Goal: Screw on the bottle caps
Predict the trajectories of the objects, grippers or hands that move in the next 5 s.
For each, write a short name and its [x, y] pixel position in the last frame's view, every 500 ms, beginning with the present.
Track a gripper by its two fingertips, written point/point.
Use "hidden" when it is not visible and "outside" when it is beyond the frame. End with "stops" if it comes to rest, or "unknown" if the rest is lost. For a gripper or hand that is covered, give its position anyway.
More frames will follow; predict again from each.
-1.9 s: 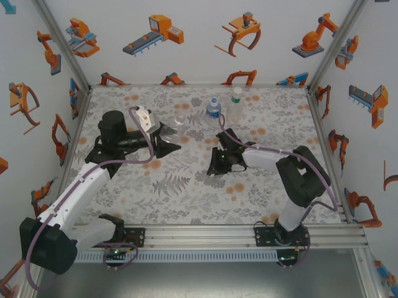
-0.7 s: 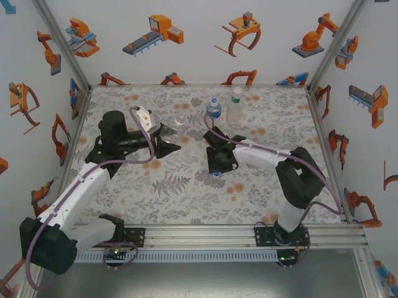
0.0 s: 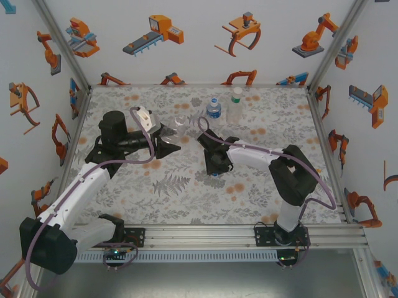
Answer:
clear plastic bottle: [172, 131] [172, 131] [172, 131] [172, 131] [173, 134] [180, 149] [186, 162] [186, 165] [185, 166] stops
blue and white bottle cap: [215, 174] [215, 174] [215, 174] [215, 174] hidden hidden [212, 159] [205, 164] [204, 166] [202, 167] [200, 164]
robot's left gripper: [177, 129]/[180, 141] [177, 129]/[180, 141] [177, 129]/[180, 142] [177, 129]/[180, 142] [177, 131]/[180, 144] [185, 142]/[186, 155] [190, 159]/[189, 173] [191, 161]/[189, 175] [190, 162]/[188, 176] [189, 164]/[187, 178] [187, 164]/[186, 178]
robot's right gripper: [209, 165]/[217, 164] [209, 165]/[217, 164] [209, 166]/[217, 165] [209, 166]/[217, 165] [210, 157]/[216, 155] [207, 147]/[212, 142] [209, 163]/[210, 153] [201, 170]/[201, 160] [200, 170]/[199, 161] [198, 173]/[198, 163] [196, 165]/[199, 156]

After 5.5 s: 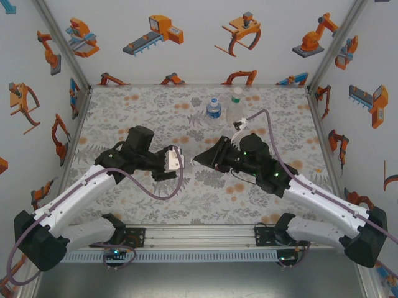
clear plastic bottle: [180, 165] [180, 161] [180, 160] [180, 157] [180, 153] [180, 150] [165, 130] [161, 124] [164, 127] [168, 130] [170, 132]
blue and white bottle cap: [197, 160] [197, 156] [196, 154] [198, 169] [201, 189] [204, 209] [204, 209] [206, 202] [209, 190] [212, 178] [213, 176]
robot's left gripper: [184, 160]/[184, 174] [185, 156]/[186, 169] [185, 155]/[186, 168] [188, 154]/[189, 168] [188, 153]/[189, 167] [183, 143]/[185, 156] [161, 119]/[169, 129] [158, 118]/[166, 127] [158, 120]/[167, 129] [166, 127]/[173, 137] [172, 130]/[177, 142]
robot's right gripper: [201, 148]/[205, 151] [203, 142]/[207, 147] [202, 140]/[206, 144] [203, 137]/[210, 143] [207, 135]/[215, 139] [216, 143]/[224, 145] [198, 179]/[207, 178] [193, 199]/[204, 194] [196, 202]/[203, 199] [204, 171]/[211, 170] [207, 168]/[214, 167]

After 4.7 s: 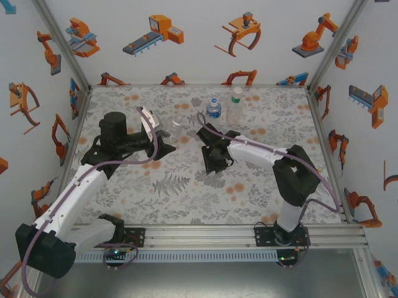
robot's right gripper: [206, 164]/[213, 163] [206, 168]/[215, 167] [204, 165]/[212, 164] [203, 165]/[212, 164] [204, 166]/[213, 165] [205, 170]/[214, 169] [205, 168]/[209, 169] [215, 167]/[222, 170] [207, 163]/[216, 161] [204, 169]/[213, 166] [205, 168]/[212, 165]

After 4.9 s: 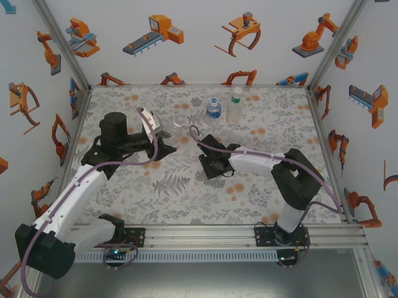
clear plastic bottle: [170, 132] [170, 132] [170, 132] [170, 132] [172, 137] [178, 149] [180, 156] [181, 162] [182, 167] stops
blue and white bottle cap: hidden hidden hidden hidden hidden [215, 151] [209, 156] [204, 160] [201, 162] stops
robot's left gripper: [173, 131]/[177, 142] [173, 131]/[177, 142] [173, 131]/[178, 142] [173, 131]/[178, 142] [175, 135]/[180, 147] [183, 147]/[184, 160] [188, 159]/[187, 174] [188, 161]/[187, 176] [189, 162]/[187, 176] stops
robot's right gripper: [205, 168]/[212, 165] [204, 168]/[211, 165] [205, 169]/[212, 166] [206, 170]/[212, 167] [204, 155]/[210, 152] [207, 148]/[212, 141] [202, 160]/[203, 149] [198, 163]/[198, 153] [195, 165]/[195, 155] [197, 173]/[195, 162] [195, 167]/[196, 157]

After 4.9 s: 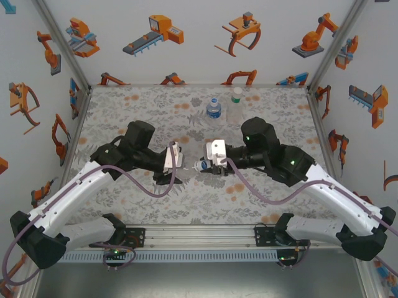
blue and white bottle cap: [202, 165] [199, 163] [200, 160] [202, 158] [203, 157] [203, 159] [203, 162] stops
robot's left gripper: [189, 165]/[187, 179] [188, 163]/[186, 177] [185, 162]/[185, 175] [191, 157]/[190, 171] [192, 157]/[191, 171] [192, 159]/[191, 173] [192, 162]/[190, 176] stops
robot's right gripper: [196, 170]/[196, 160] [198, 152]/[203, 150] [202, 150]/[205, 154] [203, 144]/[208, 151] [208, 132]/[217, 132] [204, 163]/[206, 147] [199, 171]/[197, 156] [199, 171]/[197, 157] [199, 171]/[197, 157] [199, 170]/[197, 157] [199, 167]/[198, 157]

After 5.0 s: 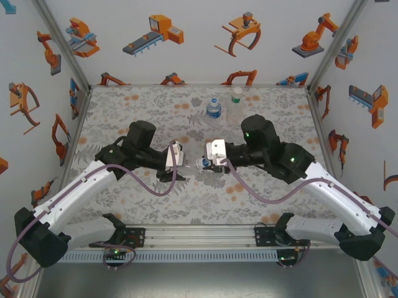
clear plastic bottle: [185, 166] [185, 165] [186, 162] [186, 160] [187, 167] [188, 177] [188, 178] [188, 178] [188, 179] [188, 177] [187, 166]
blue and white bottle cap: [203, 163] [203, 160] [203, 157] [203, 154] [205, 163] [206, 174] [206, 175] [206, 176] [206, 177] [205, 174] [202, 159]
robot's left gripper: [192, 162]/[190, 176] [191, 162]/[190, 176] [188, 154]/[188, 168] [190, 155]/[190, 169] [196, 162]/[193, 175] [195, 178]/[189, 188] [195, 180]/[187, 191] [195, 180]/[188, 191] [195, 180]/[188, 191] [195, 180]/[188, 190] [193, 164]/[191, 175]
robot's right gripper: [199, 167]/[198, 157] [200, 155]/[204, 148] [205, 143]/[209, 145] [209, 134]/[218, 138] [209, 141]/[217, 134] [207, 176]/[205, 160] [206, 182]/[202, 169] [203, 183]/[199, 170] [203, 183]/[200, 170] [202, 178]/[201, 168] [202, 145]/[207, 143]

